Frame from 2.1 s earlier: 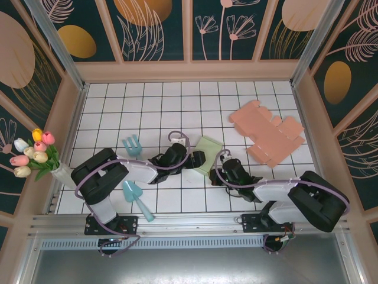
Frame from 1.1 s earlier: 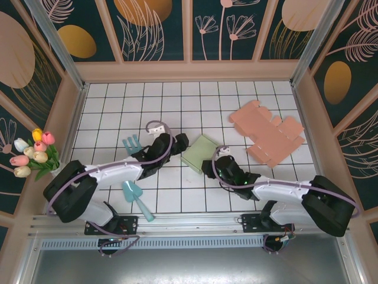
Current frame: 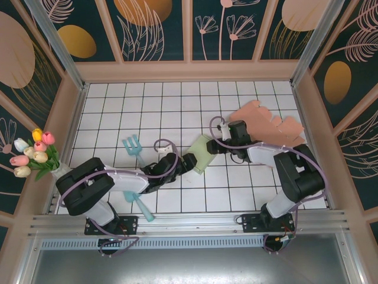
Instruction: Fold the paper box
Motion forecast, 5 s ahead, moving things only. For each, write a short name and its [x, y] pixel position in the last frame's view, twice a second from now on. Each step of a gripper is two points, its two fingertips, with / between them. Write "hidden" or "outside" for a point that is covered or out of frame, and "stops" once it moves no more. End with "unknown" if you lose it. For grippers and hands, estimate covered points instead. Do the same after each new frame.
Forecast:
green paper box: [201, 154] [200, 147] [179, 126] [164, 112] [157, 116] stops
salmon-pink paper box blank: [268, 134] [268, 134] [268, 134] [268, 134] [268, 134] [268, 134] [268, 134] [268, 134] [268, 134] [259, 127] [242, 118]
robot's left gripper: [181, 164]/[194, 158] [183, 151]/[197, 144] [162, 120]/[176, 111] [147, 110]/[159, 100] [141, 110]/[154, 102] [136, 107]/[151, 97] [129, 127]/[145, 117] [127, 144]/[142, 137] [128, 148]/[143, 141] [127, 151]/[143, 144] [132, 150]/[146, 144]
robot's right gripper: [209, 145]/[221, 142] [209, 142]/[217, 140] [188, 124]/[197, 123] [172, 113]/[180, 113] [165, 118]/[174, 118] [175, 119]/[187, 117] [223, 120]/[237, 117] [231, 121]/[243, 119] [231, 121]/[236, 119] [228, 107]/[228, 107] [226, 89]/[226, 89]

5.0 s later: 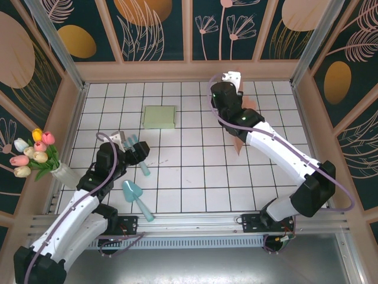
salmon-pink paper box blank: [242, 118] [213, 125] [214, 141] [211, 148] [211, 148] [212, 148] [212, 152] [197, 163] [193, 164] [191, 161] [190, 162]
robot's left gripper: [132, 150]/[146, 144] [119, 146]/[134, 137] [126, 147]/[140, 138] [153, 131]/[169, 126] [185, 115]/[199, 117] [199, 117]/[209, 119] [200, 128]/[200, 128] [175, 137]/[175, 137] [167, 139]/[167, 139] stops
robot's right gripper: [226, 89]/[226, 89] [194, 130]/[194, 130] [211, 167]/[212, 150] [222, 119]/[237, 117] [230, 127]/[244, 128] [224, 131]/[236, 132] [220, 120]/[236, 119] [210, 127]/[218, 114] [205, 134]/[208, 121] [202, 129]/[206, 115] [203, 136]/[205, 128]

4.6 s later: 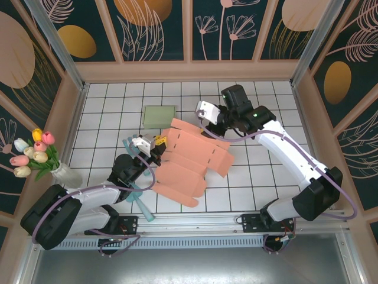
salmon-pink paper box blank: [190, 161] [190, 162] [190, 163] [196, 160] [201, 160] [204, 165] [209, 166] [205, 159] [205, 160] [206, 162] [205, 163]
robot's left gripper: [165, 137]/[166, 137] [165, 137]/[166, 137] [166, 137]/[166, 138] [157, 127]/[165, 130] [168, 135]/[171, 136] [178, 136]/[180, 136] [184, 135]/[186, 134] [191, 137]/[193, 136] [182, 139]/[184, 139] [180, 150]/[181, 150] [192, 149]/[193, 149]
robot's right gripper: [202, 130]/[206, 116] [204, 137]/[205, 131] [207, 140]/[207, 138] [212, 139]/[212, 139] [214, 135]/[214, 135] [218, 144]/[218, 144] [220, 145]/[220, 145] [214, 135]/[214, 135] [218, 138]/[218, 138] stops

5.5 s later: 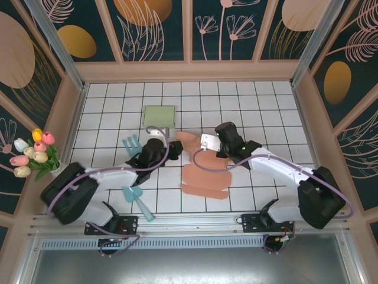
salmon-pink paper box blank: [207, 164] [211, 168] [211, 168] [212, 173] [207, 166] [202, 166] [201, 167] [204, 169] stops
robot's left gripper: [179, 143]/[182, 143] [155, 149]/[161, 149] [157, 150]/[162, 150] [161, 147]/[166, 148] [159, 145]/[164, 146] [141, 141]/[147, 140] [159, 146]/[164, 147] [168, 154]/[172, 155] [171, 158]/[175, 160] [172, 159]/[177, 162] [178, 159]/[183, 162]
robot's right gripper: [219, 140]/[219, 140] [215, 145]/[215, 145] [214, 143]/[214, 143] [214, 148]/[214, 148] [211, 140]/[211, 140] [205, 142]/[205, 142] [206, 143]/[206, 143] [207, 145]/[207, 145] [208, 145]/[208, 145] [209, 147]/[209, 147] [204, 146]/[204, 146]

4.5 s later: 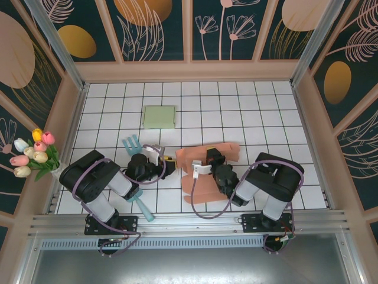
salmon-pink paper box blank: [207, 171] [205, 172] [204, 172] [203, 173] [203, 175] [204, 176] [204, 177] [203, 171] [201, 165] [199, 160] [199, 159]
robot's left gripper: [172, 159]/[177, 162] [178, 159]/[183, 162] [173, 159]/[181, 164] [172, 159]/[180, 164] [172, 163]/[181, 171] [174, 165]/[183, 173] [174, 164]/[183, 172] [173, 161]/[184, 168] [173, 147]/[186, 153] [169, 149]/[183, 155] [170, 148]/[182, 154]
robot's right gripper: [209, 147]/[209, 147] [203, 146]/[203, 146] [203, 147]/[203, 147] [204, 150]/[204, 150] [203, 151]/[203, 151] [204, 152]/[204, 152] [204, 153]/[204, 153] [204, 152]/[204, 152] [205, 141]/[205, 141] [201, 141]/[201, 141] [200, 140]/[200, 140]

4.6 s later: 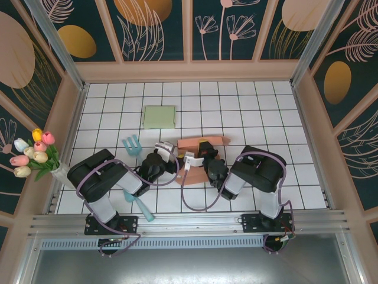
salmon-pink paper box blank: [199, 159] [199, 159] [198, 158] [198, 158] [196, 157] [194, 158] [193, 158] [192, 158] [187, 158] [182, 158] [179, 159]
robot's left gripper: [169, 149]/[182, 155] [170, 148]/[182, 153] [171, 147]/[182, 152] [170, 145]/[180, 149] [171, 143]/[177, 144] [166, 142]/[174, 143] [170, 142]/[173, 142] [162, 143]/[173, 142] [169, 141]/[172, 141] [158, 145]/[163, 145] [161, 148]/[163, 148]
robot's right gripper: [201, 141]/[201, 140] [200, 140]/[200, 140] [200, 140]/[200, 140] [199, 139]/[199, 139] [197, 139]/[197, 139] [194, 141]/[194, 141] [194, 141]/[194, 141] [194, 141]/[194, 141] [194, 141]/[194, 141] [198, 147]/[201, 140] [201, 139]/[210, 134]

